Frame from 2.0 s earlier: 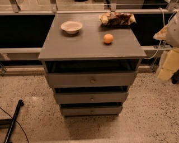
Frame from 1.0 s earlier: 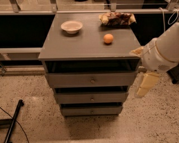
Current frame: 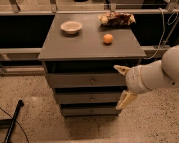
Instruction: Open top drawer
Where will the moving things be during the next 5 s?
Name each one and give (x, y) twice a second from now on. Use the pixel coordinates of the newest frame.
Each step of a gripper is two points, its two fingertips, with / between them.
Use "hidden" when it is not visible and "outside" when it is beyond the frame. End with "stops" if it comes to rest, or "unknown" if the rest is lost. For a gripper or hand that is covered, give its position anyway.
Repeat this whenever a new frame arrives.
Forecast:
robot gripper with yellow fingers: (114, 66)/(117, 109) (106, 67)/(107, 105) (107, 64)/(106, 102) (108, 65)/(110, 100) (112, 68)/(117, 99) (115, 67)/(120, 96) (116, 63)/(120, 91) (114, 62)/(116, 87) (113, 64)/(114, 86) (113, 67)/(113, 88) (113, 70)/(113, 89)

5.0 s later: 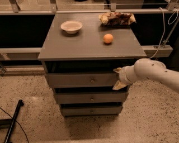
robot gripper with yellow fingers: (113, 70)/(113, 89) (112, 70)/(111, 91) (111, 65)/(110, 91) (113, 63)/(112, 90) (113, 68)/(112, 90) (111, 71)/(111, 84) (110, 74)/(110, 80) (110, 74)/(110, 80) (110, 74)/(110, 80) (110, 73)/(112, 84) (110, 70)/(117, 97)

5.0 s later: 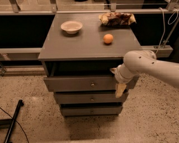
robot gripper with yellow fingers: (110, 70)/(117, 97) (111, 72)/(118, 98) (112, 74)/(118, 97) (112, 75)/(120, 98) (112, 72)/(120, 99) (111, 69)/(119, 97) (109, 69)/(116, 93) (111, 74)/(114, 89) (112, 75)/(114, 85) (112, 76)/(114, 82) (112, 77)/(114, 84)

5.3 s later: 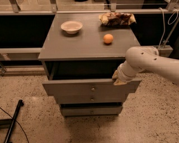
grey top drawer: (92, 80) (92, 80) (92, 80) (92, 82) (92, 83) (92, 86) (93, 90) stops
robot gripper with yellow fingers: (112, 78)/(114, 84) (112, 76)/(117, 94) (111, 70)/(120, 98) (111, 75)/(118, 98) (112, 81)/(117, 97) (112, 88)/(116, 99) (112, 94)/(118, 108) (108, 88)/(116, 103) (109, 85)/(115, 94) (112, 87)/(113, 89) (110, 94)/(111, 96)

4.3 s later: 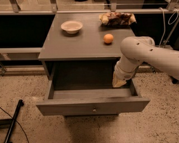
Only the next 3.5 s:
grey top drawer: (93, 90) (93, 90) (93, 91) (93, 93) (93, 94) stops
robot gripper with yellow fingers: (113, 85)/(114, 87) (111, 92)/(112, 94) (109, 97)/(111, 98) (108, 100)/(110, 101) (109, 103)/(110, 105) (109, 102)/(110, 104) (109, 95)/(111, 97) (110, 89)/(112, 91)

